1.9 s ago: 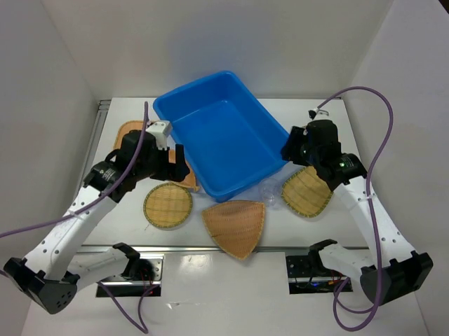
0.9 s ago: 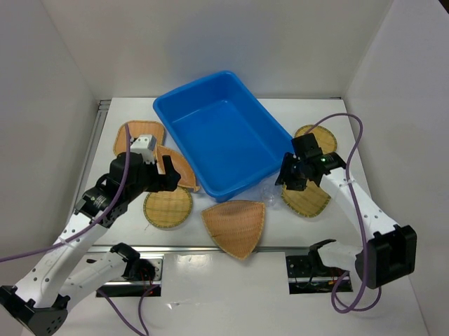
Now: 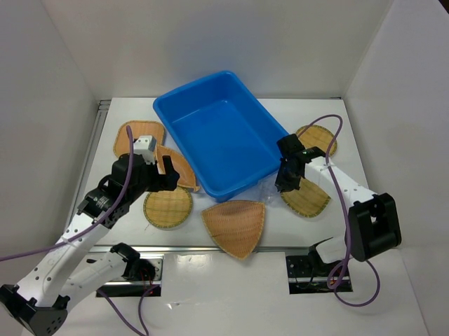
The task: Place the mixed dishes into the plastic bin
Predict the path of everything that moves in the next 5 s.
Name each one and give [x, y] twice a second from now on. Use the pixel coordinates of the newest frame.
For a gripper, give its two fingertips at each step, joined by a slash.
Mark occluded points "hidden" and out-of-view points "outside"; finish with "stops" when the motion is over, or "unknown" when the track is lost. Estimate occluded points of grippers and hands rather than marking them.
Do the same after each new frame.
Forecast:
clear plastic cup: [269, 191] [275, 186] [265, 158] [257, 142] [263, 157] stops
robot's left gripper: [155, 173]/[178, 174] [153, 173]/[177, 175] [151, 173]/[175, 174] [151, 170]/[175, 172] [151, 172]/[175, 174] [151, 173]/[175, 174] [156, 178]/[179, 177] [155, 169]/[178, 168] [160, 164]/[183, 165] stops
robot's right gripper: [280, 190]/[280, 190] [290, 190]/[290, 190] [284, 159]/[284, 159] [266, 140]/[266, 140] [274, 158]/[274, 158] [270, 142]/[280, 142] [279, 152]/[288, 154] [266, 194]/[277, 198] [261, 206]/[271, 212] [257, 200]/[267, 206] [260, 210]/[271, 217]

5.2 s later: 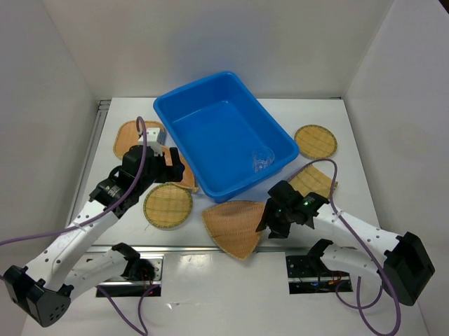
triangular orange wicker dish: [234, 228] [234, 229] [233, 229] [229, 229] [229, 232] [229, 232] [231, 232] [228, 228] [228, 223] [222, 216] [222, 177]
robot's left gripper: [160, 165]/[183, 166] [162, 167]/[185, 168] [162, 167]/[185, 168] [162, 167]/[185, 167] [161, 170]/[184, 171] [161, 171]/[184, 172] [160, 173]/[183, 174] [160, 173]/[183, 174] [160, 173]/[183, 174] [149, 172]/[173, 171] [128, 152]/[155, 147]
robot's right gripper: [257, 230]/[268, 236] [249, 242]/[260, 246] [249, 236]/[252, 237] [256, 234]/[257, 235] [256, 240]/[261, 243] [252, 243]/[255, 245] [251, 246]/[254, 248] [247, 240]/[247, 240] [258, 245]/[258, 245] [250, 229]/[250, 229] [245, 182]/[245, 182]

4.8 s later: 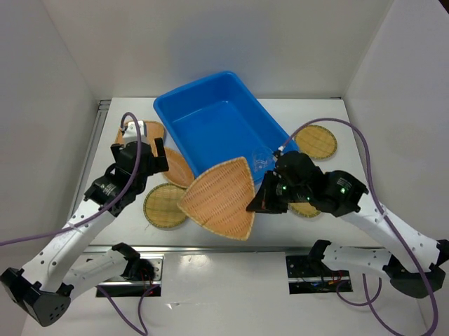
triangular orange wicker dish: [219, 200] [226, 145] [225, 116] [217, 126] stops
robot's left gripper: [135, 158]/[162, 155] [123, 151]/[151, 146] [128, 156]/[156, 153] [132, 157]/[159, 155] [135, 158]/[162, 156] [139, 153]/[163, 149] [101, 154]/[115, 138] [115, 164]/[122, 146] [121, 163]/[123, 147] [123, 155]/[123, 148] [121, 149]/[121, 149]
robot's right gripper: [248, 208]/[248, 208] [263, 144]/[263, 144] [243, 128]/[243, 128] [235, 132]/[236, 133] [239, 133]/[246, 135] [249, 120]/[259, 122] [256, 145]/[266, 146] stops

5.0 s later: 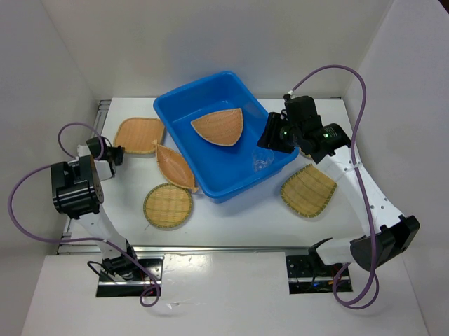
square orange wicker tray: [139, 136] [124, 133] [114, 110] [170, 90] [204, 106] [222, 120] stops
robot's left gripper: [121, 149]/[121, 149] [103, 140]/[103, 140] [95, 113]/[95, 113] [131, 79]/[131, 79] [190, 108]/[190, 108] [202, 115]/[202, 115] [196, 118]/[200, 110] [183, 104]/[191, 96] [151, 108]/[164, 102] [170, 139]/[185, 136] [183, 121]/[199, 121]
robot's right gripper: [258, 143]/[269, 146] [259, 145]/[270, 147] [262, 152]/[273, 154] [264, 154]/[275, 155] [265, 154]/[276, 155] [265, 154]/[276, 155] [266, 155]/[277, 156] [267, 154]/[278, 155] [273, 177]/[285, 179] [281, 191]/[292, 194] [282, 194]/[293, 203]

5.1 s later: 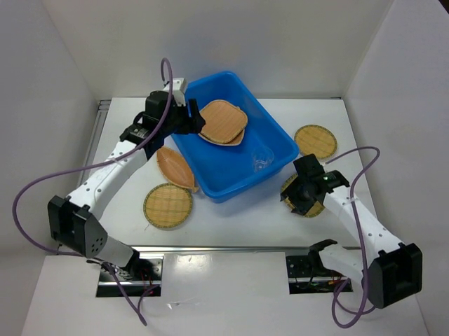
scoop-shaped green-rimmed bamboo tray: [308, 191] [308, 191] [308, 191] [308, 191] [297, 200] [272, 210] [265, 213] stops
robot's left gripper: [189, 121]/[205, 122] [243, 153]/[251, 155] [257, 183]/[263, 187] [251, 190]/[259, 195] [250, 188]/[257, 193] [243, 191]/[253, 196] [217, 210]/[227, 213] [221, 233]/[227, 234] [224, 217]/[233, 216] [231, 230]/[239, 229] [239, 229]/[247, 226]
robot's right gripper: [283, 200]/[292, 209] [302, 178]/[304, 181] [336, 163]/[336, 163] [331, 171]/[331, 171] [324, 191]/[324, 191] [290, 192]/[290, 192] [295, 183]/[295, 183] [294, 184]/[294, 184] [294, 180]/[294, 180] [294, 174]/[294, 174] [292, 171]/[292, 171]

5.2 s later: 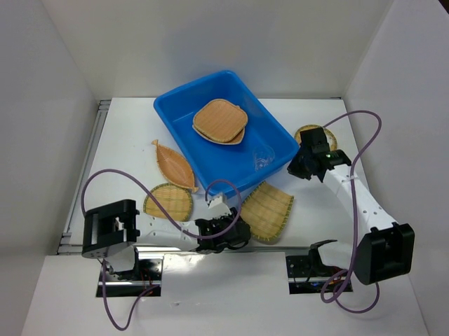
scoop-shaped green-rimmed bamboo tray: [265, 213] [273, 215] [279, 202] [248, 154] [215, 115] [218, 116] stops
robot's left gripper: [241, 229]/[248, 226] [259, 224]/[259, 224] [257, 216]/[257, 216] [229, 149]/[229, 149] [197, 112]/[197, 112] [199, 119]/[203, 116] [192, 120]/[201, 115] [189, 104]/[202, 100] [169, 91]/[183, 87] [174, 115]/[189, 111] [173, 114]/[188, 111]
robot's right gripper: [290, 171]/[290, 171] [287, 172]/[287, 172] [291, 149]/[292, 149] [306, 135]/[313, 140] [317, 131]/[325, 138] [318, 131]/[326, 137] [318, 129]/[325, 134] [299, 132]/[311, 140] [318, 148]/[325, 159] [314, 152]/[319, 163] [314, 151]/[316, 162]

